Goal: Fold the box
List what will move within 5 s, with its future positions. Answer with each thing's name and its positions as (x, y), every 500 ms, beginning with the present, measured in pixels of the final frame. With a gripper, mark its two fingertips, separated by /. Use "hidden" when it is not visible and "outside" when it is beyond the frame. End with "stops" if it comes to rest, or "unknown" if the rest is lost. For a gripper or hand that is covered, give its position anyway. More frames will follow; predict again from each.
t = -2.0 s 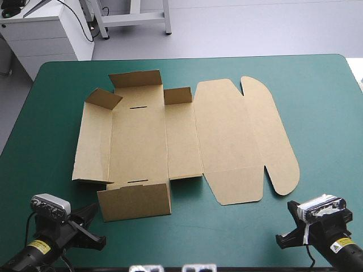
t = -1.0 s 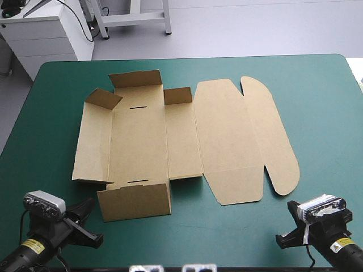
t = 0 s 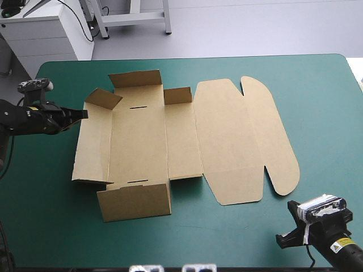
brown cardboard box: (183, 143) (183, 143) (183, 143) (183, 143) (183, 143) (182, 142) (181, 139) (195, 151) (192, 174) (216, 187) (224, 185)
left gripper: (78, 116)/(78, 120) (55, 136)/(53, 139) (66, 142)/(59, 147) (81, 145)/(73, 150) (97, 149)/(86, 154) (102, 147)/(93, 151) (99, 141)/(95, 143) (110, 115)/(108, 116) (144, 95)/(143, 93) (180, 110)/(179, 107) (196, 112)/(196, 108)

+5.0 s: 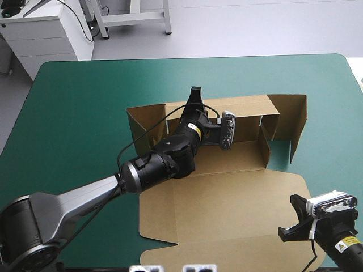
brown cardboard box: (225, 185) (228, 186) (229, 186) (229, 186) (229, 186) (228, 187) (226, 188) (221, 188) stops
right gripper: (291, 198)/(294, 195) (298, 110)/(299, 107) (280, 75)/(280, 72) (289, 94)/(290, 91) (287, 100)/(288, 96) (284, 114)/(285, 110) (279, 128)/(280, 125) (270, 135)/(271, 132) (264, 139)/(264, 135) (267, 134)/(268, 131) (277, 125)/(278, 122)

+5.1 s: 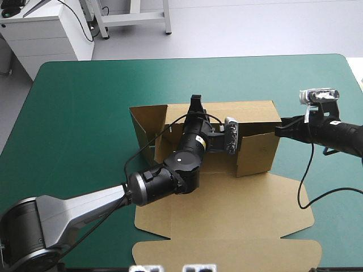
brown cardboard box: (221, 190) (222, 189) (222, 189) (222, 189) (222, 189) (222, 189) (222, 189) (222, 189) (227, 188) (232, 186) (234, 185)
left gripper: (199, 114)/(199, 110) (199, 115)/(199, 111) (199, 116)/(199, 112) (199, 116)/(199, 112) (199, 116)/(199, 112) (199, 116)/(199, 112) (199, 116)/(199, 112) (199, 116)/(199, 112) (200, 115)/(200, 111) (201, 115)/(201, 111) (213, 122)/(213, 113)
right gripper: (279, 123)/(280, 120) (308, 95)/(310, 91) (285, 114)/(286, 111) (291, 132)/(292, 128) (288, 144)/(291, 139) (283, 152)/(289, 140) (270, 149)/(284, 137) (261, 153)/(278, 140) (262, 143)/(276, 133) (263, 131)/(274, 126) (264, 126)/(272, 123)

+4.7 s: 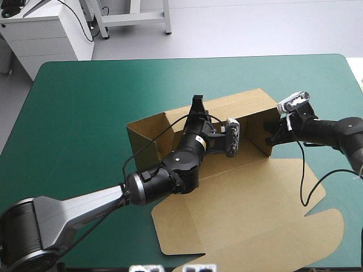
brown cardboard box: (234, 185) (235, 186) (234, 186) (232, 182) (213, 180) (211, 187) (211, 189) stops
left gripper: (202, 115)/(202, 111) (224, 128)/(224, 115) (230, 132)/(227, 112) (164, 91)/(147, 76) (81, 59)/(61, 59) (63, 79)/(52, 79) (63, 85)/(55, 85) (64, 86)/(58, 85) (66, 86)/(61, 86) (69, 87)/(63, 86) (70, 87)/(64, 87)
right gripper: (264, 126)/(273, 122) (263, 127)/(271, 124) (263, 126)/(270, 124) (265, 119)/(270, 117) (259, 124)/(264, 122) (251, 129)/(256, 128) (246, 114)/(252, 113) (241, 94)/(249, 94) (241, 102)/(249, 102) (239, 119)/(250, 119) (237, 127)/(246, 126)

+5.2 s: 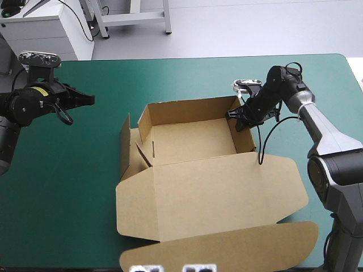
brown cardboard box: (212, 189) (210, 170) (206, 143) (196, 136) (189, 138) (189, 141) (187, 143) (181, 147) (174, 151) (167, 155) (164, 165)
left gripper: (70, 87)/(64, 87) (64, 85)/(60, 84) (79, 80)/(77, 77) (109, 78)/(108, 75) (117, 83)/(117, 81) (123, 88)/(123, 85) (127, 92)/(126, 88) (129, 102)/(129, 99) (121, 106)/(119, 104) (110, 108)/(106, 108) (108, 114)/(103, 115)
right gripper: (237, 130)/(243, 128) (242, 113)/(248, 112) (255, 83)/(260, 82) (247, 73)/(252, 73) (234, 73)/(239, 72) (230, 75)/(235, 75) (227, 78)/(233, 77) (218, 83)/(224, 82) (213, 88)/(218, 87) (209, 93)/(214, 92) (208, 104)/(213, 103)

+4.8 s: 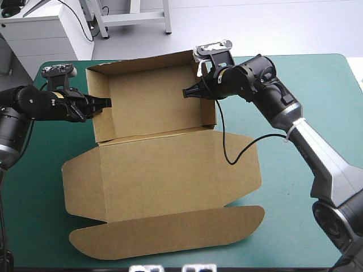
brown cardboard box: (163, 158) (166, 177) (168, 193) (168, 193) (169, 193) (169, 194) (169, 195) (173, 195) (179, 194) (185, 193) (226, 157)
left gripper: (103, 109)/(98, 110) (117, 124)/(112, 124) (130, 136)/(123, 136) (142, 139)/(118, 138) (141, 131)/(111, 130) (126, 114)/(103, 111) (108, 96)/(97, 91) (98, 108)/(91, 103) (90, 132)/(85, 126) (83, 156)/(80, 150) (81, 162)/(78, 156)
right gripper: (206, 96)/(211, 95) (210, 117)/(215, 117) (212, 135)/(219, 134) (204, 133)/(225, 132) (200, 125)/(228, 123) (205, 110)/(229, 108) (214, 94)/(230, 91) (216, 99)/(228, 97) (215, 113)/(224, 111) (214, 126)/(220, 124) (267, 100)/(272, 99)

